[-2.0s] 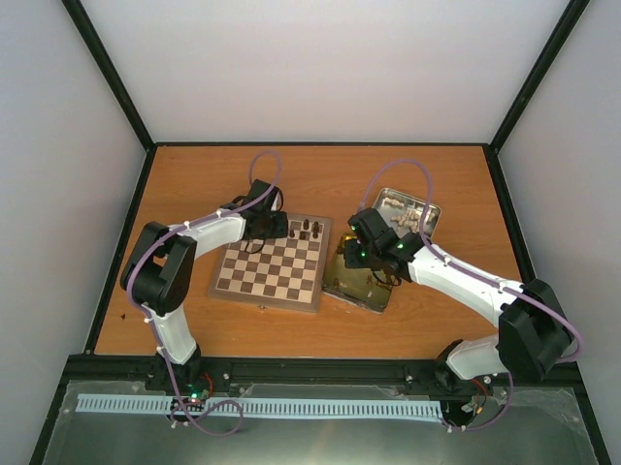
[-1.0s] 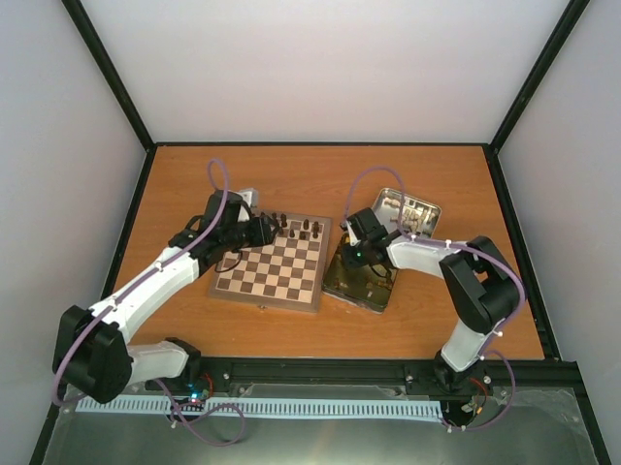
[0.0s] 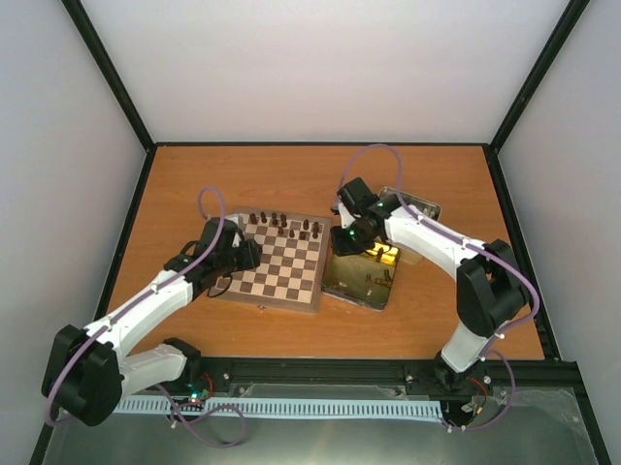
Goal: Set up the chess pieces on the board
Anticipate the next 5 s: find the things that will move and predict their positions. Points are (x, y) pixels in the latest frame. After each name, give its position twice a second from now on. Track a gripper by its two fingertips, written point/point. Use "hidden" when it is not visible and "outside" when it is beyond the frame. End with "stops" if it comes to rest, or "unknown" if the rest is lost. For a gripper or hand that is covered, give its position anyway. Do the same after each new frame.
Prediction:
left gripper: (261, 247)/(259, 259) (260, 257)/(258, 267) (264, 256)/(261, 267) (297, 271)/(294, 280) (313, 271)/(310, 282) (305, 272)/(303, 279) (283, 254)/(282, 260) (271, 231)/(271, 237) (274, 226)/(274, 232) stops
right gripper: (334, 242)/(335, 248) (308, 268)/(312, 271) (303, 275)/(311, 277) (323, 242)/(325, 253) (354, 245)/(355, 256) (356, 245)/(357, 256) (359, 247)/(360, 258) (363, 251)/(364, 261) (365, 252)/(365, 263) stops

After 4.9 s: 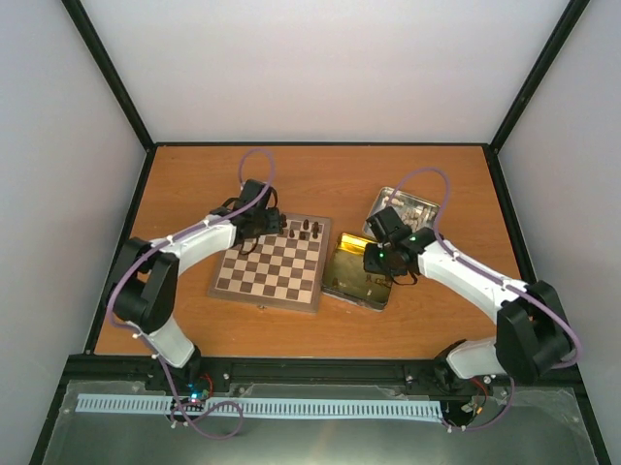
left gripper: (276, 221)/(276, 231) (264, 231)/(263, 242) (261, 238)/(260, 248) (264, 242)/(262, 253) (267, 254)/(265, 263) (270, 258)/(267, 268) (281, 268)/(278, 277) (293, 276)/(289, 285) (301, 279)/(298, 288) (308, 281)/(305, 290) (301, 279)/(299, 286)
right gripper: (366, 255)/(366, 265) (369, 256)/(375, 264) (373, 257)/(380, 261) (360, 256)/(364, 261) (319, 268)/(323, 272) (303, 286)/(307, 289) (303, 271)/(308, 278) (307, 257)/(311, 267) (324, 255)/(326, 266) (339, 254)/(340, 265) (346, 255)/(347, 265)

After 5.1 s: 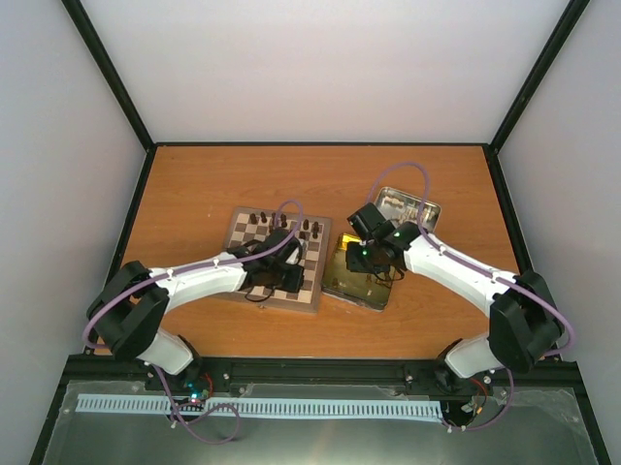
dark chess pawn: (369, 278) (369, 278) (369, 278) (369, 278) hidden hidden hidden hidden hidden hidden (269, 258)
left gripper: (299, 279)/(298, 285) (268, 239)/(267, 245) (263, 228)/(263, 233) (265, 224)/(265, 232) (264, 224)/(264, 234) (263, 224)/(262, 235) (268, 223)/(267, 234) (274, 233)/(272, 242) (280, 238)/(274, 250) (263, 235)/(261, 250) (248, 233)/(249, 250)
right gripper: (348, 255)/(349, 265) (352, 256)/(353, 267) (354, 258)/(355, 269) (355, 259)/(356, 269) (358, 264)/(362, 274) (363, 272)/(370, 280) (364, 274)/(370, 277) (358, 263)/(362, 268) (310, 231)/(311, 237) (287, 241)/(288, 247) (268, 253)/(270, 260)

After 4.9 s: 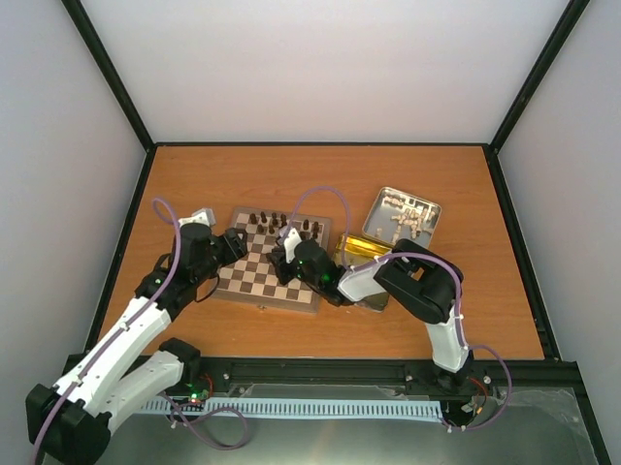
left gripper: (246, 232)/(247, 250) (259, 242)/(260, 255) (273, 251)/(271, 260) (269, 252)/(268, 258) (261, 239)/(260, 245) (252, 221)/(251, 227) (253, 222)/(252, 229) (253, 224)/(252, 232) (254, 226)/(253, 235) stops
right gripper: (268, 254)/(270, 260) (276, 251)/(281, 264) (306, 258)/(310, 272) (314, 256)/(318, 271) (318, 256)/(322, 271) (324, 259)/(328, 274) (328, 260)/(331, 275) (335, 263)/(339, 275) (349, 268)/(358, 274) (360, 273)/(372, 275) (363, 277)/(375, 277)

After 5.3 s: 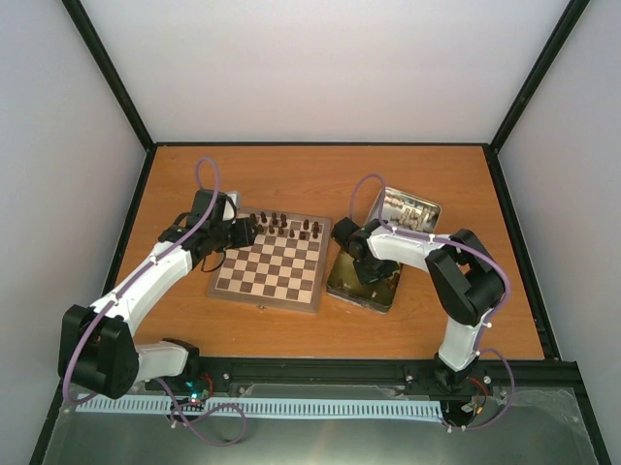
left gripper: (257, 227)/(255, 237) (257, 227)/(255, 238) (257, 228)/(255, 238) (257, 228)/(255, 238) (258, 231)/(256, 241) (258, 232)/(256, 242) (258, 232)/(256, 242) (258, 232)/(256, 242) (260, 232)/(258, 242) (265, 233)/(262, 242) (273, 235)/(270, 242)
right gripper: (365, 280)/(377, 278) (367, 282)/(379, 279) (370, 284)/(381, 281) (367, 279)/(380, 276) (367, 274)/(379, 274) (372, 283)/(385, 281) (374, 284)/(383, 282) (375, 276)/(380, 275) (373, 268)/(377, 271) (368, 259)/(370, 263) (357, 240)/(358, 245)

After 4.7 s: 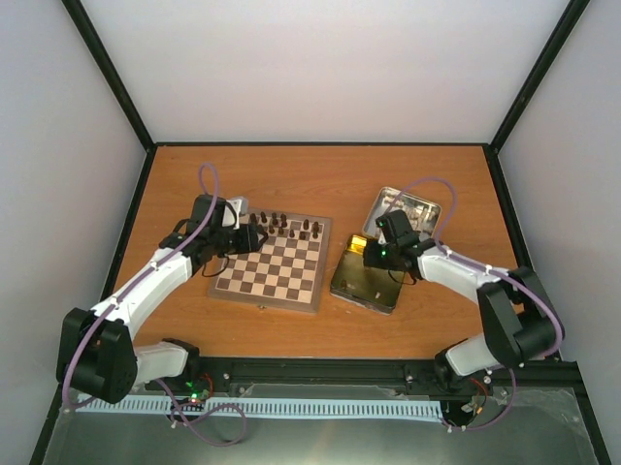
dark chess piece: hidden hidden (348, 245) (340, 242) (336, 243) (335, 244) (335, 244) hidden hidden hidden hidden
left gripper: (268, 233)/(265, 241) (278, 237)/(275, 243) (312, 246)/(310, 252) (324, 231)/(322, 251) (333, 231)/(331, 249) (335, 235)/(334, 244) (335, 237)/(334, 241) (287, 228)/(287, 233) (250, 225)/(250, 231) (242, 224)/(242, 229) (242, 223)/(242, 229)
right gripper: (365, 254)/(366, 259) (349, 228)/(350, 232) (347, 238)/(348, 242) (341, 234)/(342, 238) (335, 236)/(336, 240) (334, 237)/(335, 242) (335, 237)/(336, 242) (343, 242)/(344, 250) stops

